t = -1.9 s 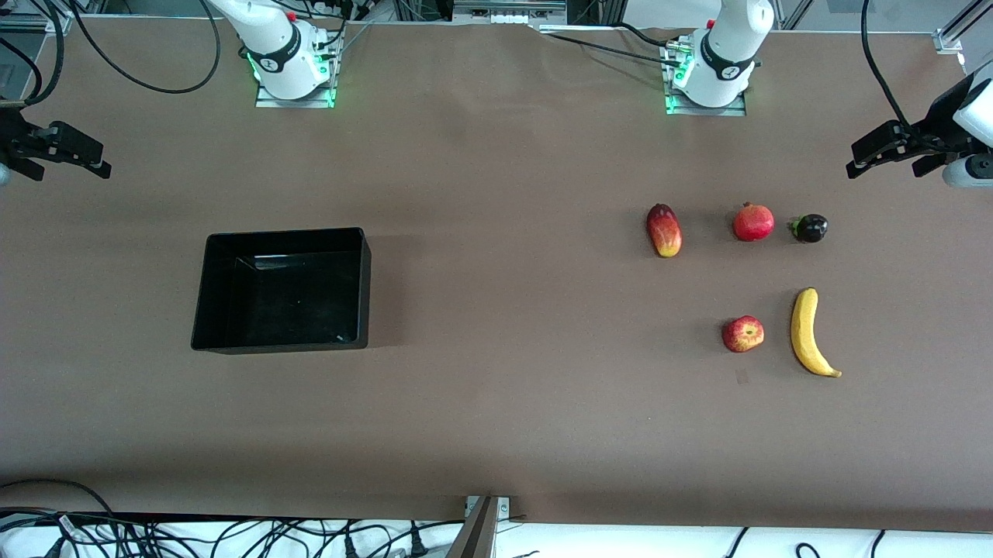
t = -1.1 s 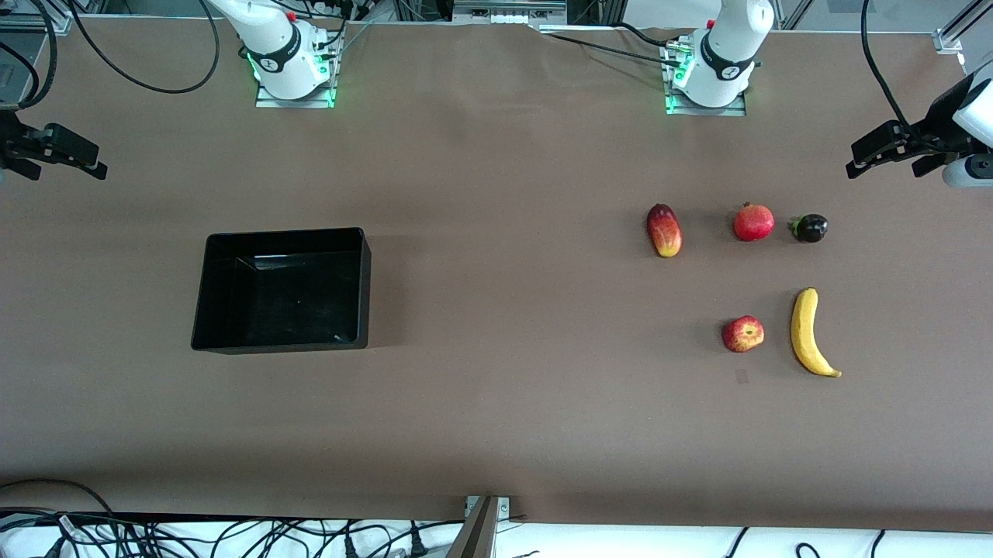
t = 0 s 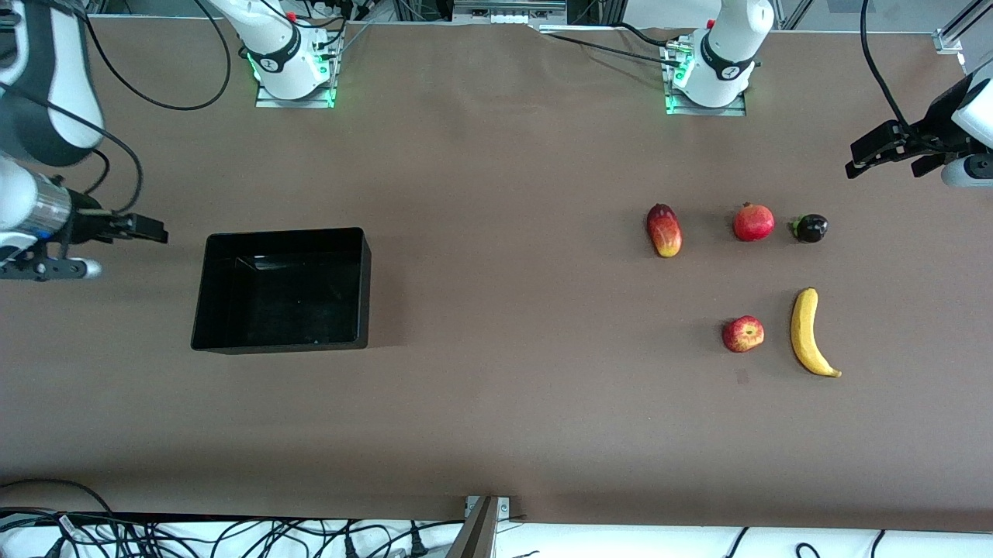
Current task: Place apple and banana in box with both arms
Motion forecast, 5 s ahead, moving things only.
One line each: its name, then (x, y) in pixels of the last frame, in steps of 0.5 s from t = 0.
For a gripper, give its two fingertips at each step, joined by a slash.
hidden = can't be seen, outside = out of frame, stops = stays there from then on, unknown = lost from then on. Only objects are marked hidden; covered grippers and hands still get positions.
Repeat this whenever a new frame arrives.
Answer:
black box: (282, 291) (282, 291) (282, 291) (275, 302) (298, 305) (361, 304) (468, 304) (540, 301) (588, 303) (584, 310) (583, 312)
robot's right gripper: (113, 237)/(162, 237) (160, 265)/(204, 267) (187, 278)/(217, 279) (210, 288)/(212, 288) (226, 301)/(227, 301) (269, 295)/(271, 295) (407, 293)/(408, 293) (496, 278)/(497, 278) (506, 290)/(507, 290) (503, 290)/(519, 292) (456, 292)/(502, 296)

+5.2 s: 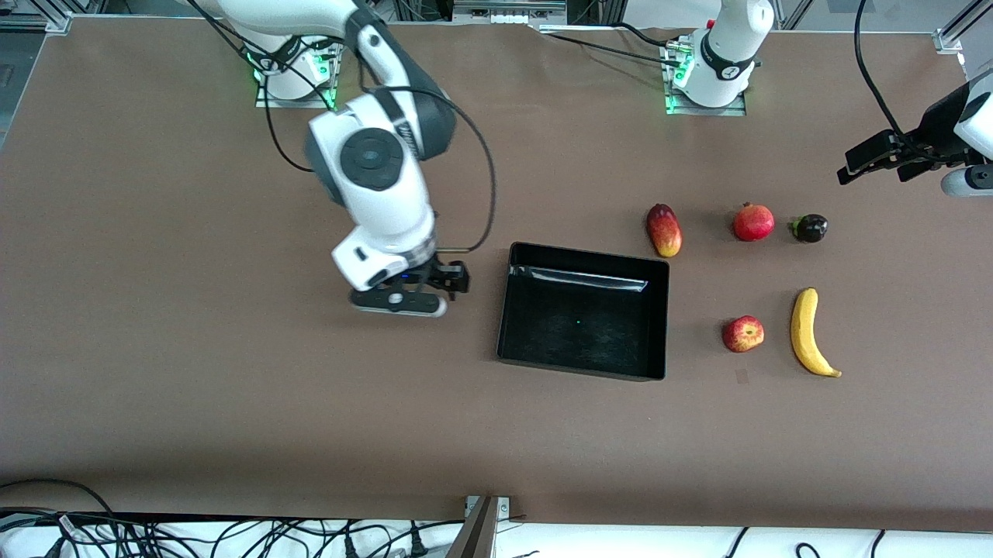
red-yellow apple: (743, 333) (743, 333) (743, 333) (743, 333) (743, 333) (743, 333) (743, 333) (745, 333) (742, 316) (694, 287) (636, 277)
robot's left gripper: (841, 179)/(897, 177) (832, 199)/(887, 197) (794, 262)/(844, 259) (773, 311)/(819, 308) (732, 340)/(774, 338) (729, 346)/(770, 343) (728, 343)/(768, 340) (728, 340)/(756, 337) (727, 331)/(755, 327) (670, 286)/(703, 281) (599, 289)/(629, 283)
robot's right gripper: (399, 291)/(450, 296) (259, 278)/(316, 275) (109, 235)/(173, 228) (71, 210)/(131, 202) (80, 180)/(138, 171) (64, 182)/(125, 175) (57, 183)/(119, 176) stops

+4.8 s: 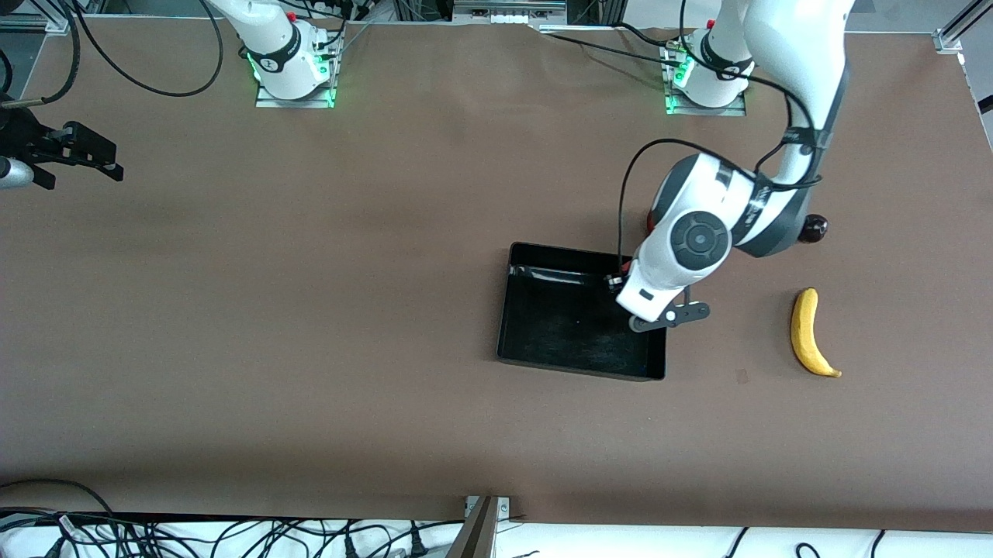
red-yellow apple: (636, 277) hidden hidden hidden hidden hidden (565, 291) stops
robot's left gripper: (618, 286)/(648, 279) (574, 291)/(604, 286) (554, 295)/(582, 291) (549, 299)/(577, 295) (548, 300)/(577, 296) (546, 304)/(586, 297) (584, 309)/(628, 297) (678, 323)/(723, 314) (777, 330)/(825, 328) (792, 351)/(836, 352) (779, 345)/(822, 349)

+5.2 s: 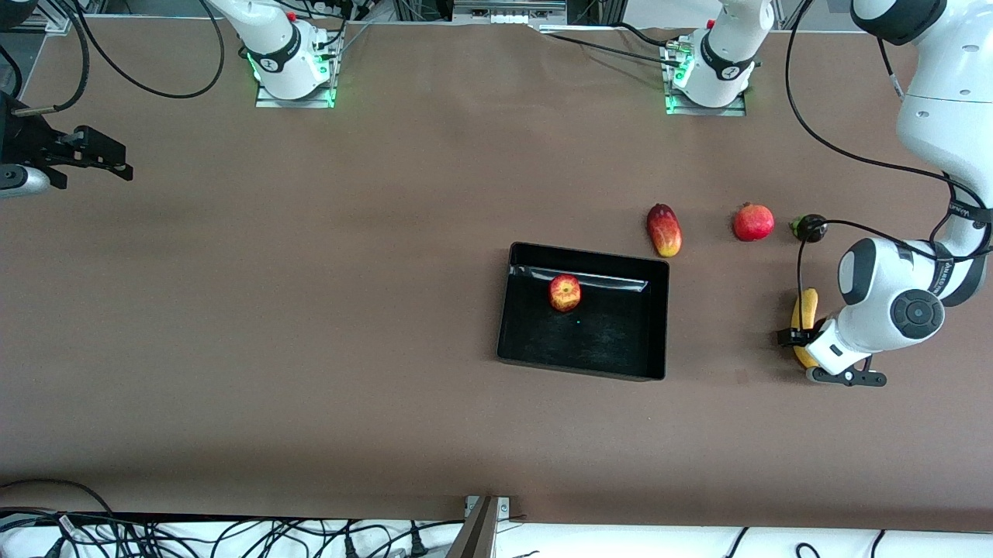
yellow banana: (810, 333) (814, 333) (764, 320) (691, 305) (640, 310) (610, 317) (608, 323) stops
robot's left gripper: (786, 342)/(824, 345) (797, 342)/(813, 344) (765, 330)/(782, 330) (675, 318)/(692, 314) (623, 327)/(639, 322) (599, 334)/(614, 328) (595, 341)/(610, 336) (593, 342)/(610, 336) (593, 338)/(631, 323) (613, 321)/(657, 304) (709, 280)/(761, 270)

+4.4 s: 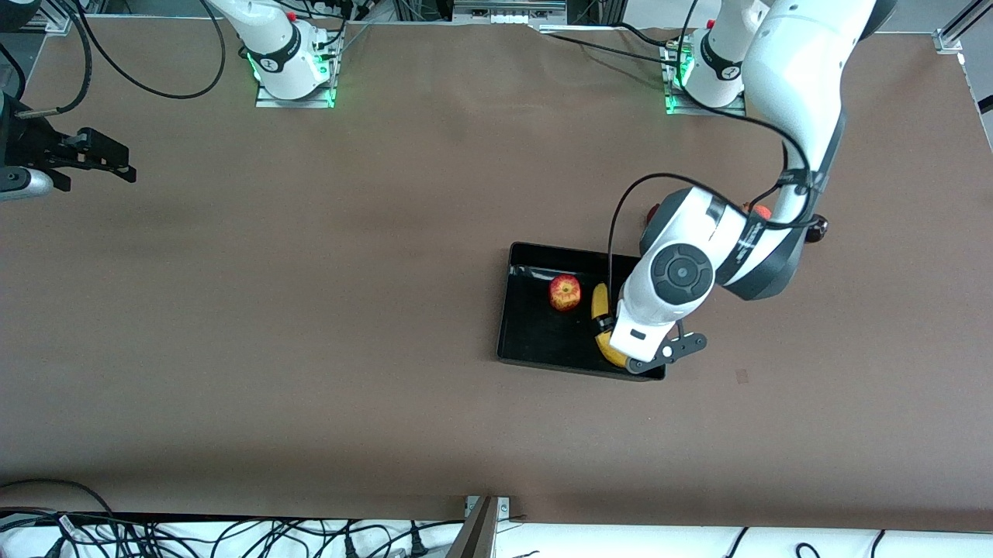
robot's left gripper: (607, 325)/(650, 308) (692, 286)/(744, 274) (789, 252)/(845, 254) (860, 201)/(925, 206) (869, 168)/(937, 171) (884, 191)/(956, 193) (871, 194)/(939, 198) (856, 196)/(923, 198) stops
robot's right gripper: (71, 185)/(131, 177) (73, 186)/(132, 177) (71, 185)/(131, 176) (77, 184)/(136, 177) (93, 182)/(155, 174) stops

